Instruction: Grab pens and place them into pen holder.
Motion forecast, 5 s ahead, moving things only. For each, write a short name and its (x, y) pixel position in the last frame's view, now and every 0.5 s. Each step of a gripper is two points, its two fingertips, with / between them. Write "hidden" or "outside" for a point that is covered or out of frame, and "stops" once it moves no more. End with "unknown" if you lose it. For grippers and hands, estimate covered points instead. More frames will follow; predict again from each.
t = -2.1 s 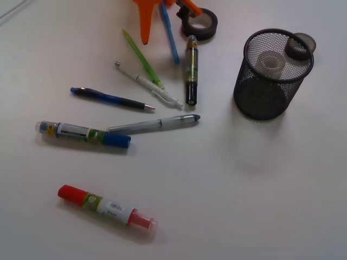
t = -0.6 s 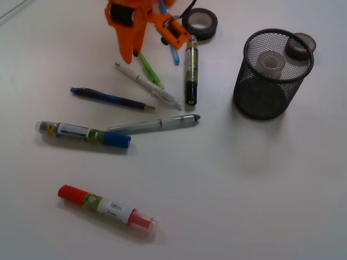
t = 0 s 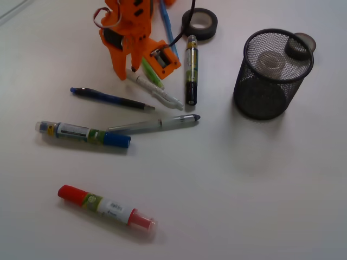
white pen: (151, 87) (165, 39) (193, 1) (275, 2) (275, 41) (270, 72) (255, 72) (255, 69) stops
green pen: (144, 60) (144, 60) (144, 60) (144, 60) (144, 60) (144, 60) (144, 60) (143, 61) (141, 63) stops
orange gripper: (123, 80)/(134, 71) outside outside (270, 13)/(283, 6) (270, 41)/(292, 26) (253, 58)/(283, 40) (176, 43)/(209, 40) (141, 60)/(169, 55) (132, 62)/(159, 56) (123, 64)/(149, 58) (132, 65)/(145, 61)

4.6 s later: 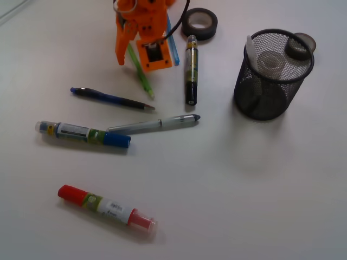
green pen: (138, 67) (142, 66) (210, 37) (293, 2) (303, 20) (284, 50) (264, 75) stops
blue and black pen: (112, 99) (112, 99) (112, 99) (112, 99) (112, 99) (112, 99) (112, 99) (112, 99) (112, 99) (113, 95) (130, 81)
orange gripper: (121, 64)/(147, 58) (135, 65)/(145, 62) outside outside (301, 29)/(310, 23) (250, 21)/(277, 23) (182, 26)/(222, 34) (128, 81)/(153, 69) (114, 107)/(136, 82) (115, 106)/(129, 87) (115, 97)/(121, 90)

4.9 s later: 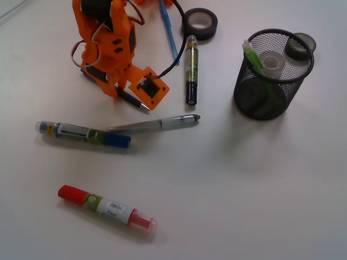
white pen: (255, 71) (255, 71) (255, 71) (255, 71) (256, 69) (259, 67) stops
blue and black pen: (115, 90) (189, 46) (262, 2) (265, 43) (268, 78) (272, 88) stops
silver pen: (155, 124) (155, 124) (155, 124) (155, 124) (155, 124) (155, 124) (155, 124) (155, 124) (155, 124) (155, 124) (153, 68)
orange gripper: (115, 97)/(121, 90) outside outside outside (257, 38)/(300, 17) (157, 25)/(206, 25) (122, 58)/(155, 52) (127, 90)/(148, 74) (138, 119)/(148, 94) (147, 138)/(149, 110) outside

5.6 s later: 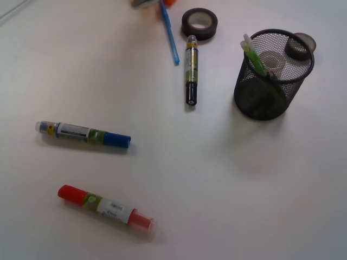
silver pen: (150, 2) (281, 3) (300, 40) (281, 76) (272, 84) stops
light blue pen: (169, 32) (169, 32) (169, 32) (169, 32) (169, 32) (169, 32) (169, 32) (173, 31) (184, 16) hidden (300, 3)
black marker: (191, 70) (191, 70) (191, 70) (191, 70) (191, 70) (191, 70) (192, 71) (196, 72) (200, 71) stops
orange gripper: outside outside (304, 19)/(321, 6) (269, 19)/(301, 10) (223, 17)/(258, 15) (180, 25)/(214, 22) (156, 37)/(187, 33) (167, 47)/(188, 43) (186, 25)/(195, 23) outside outside

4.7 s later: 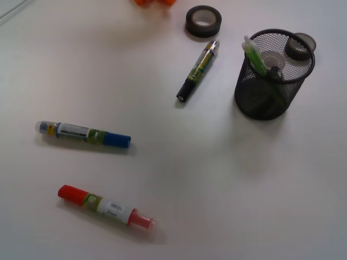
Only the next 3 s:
light blue pen: hidden (300, 3) (288, 25) (269, 79) stops

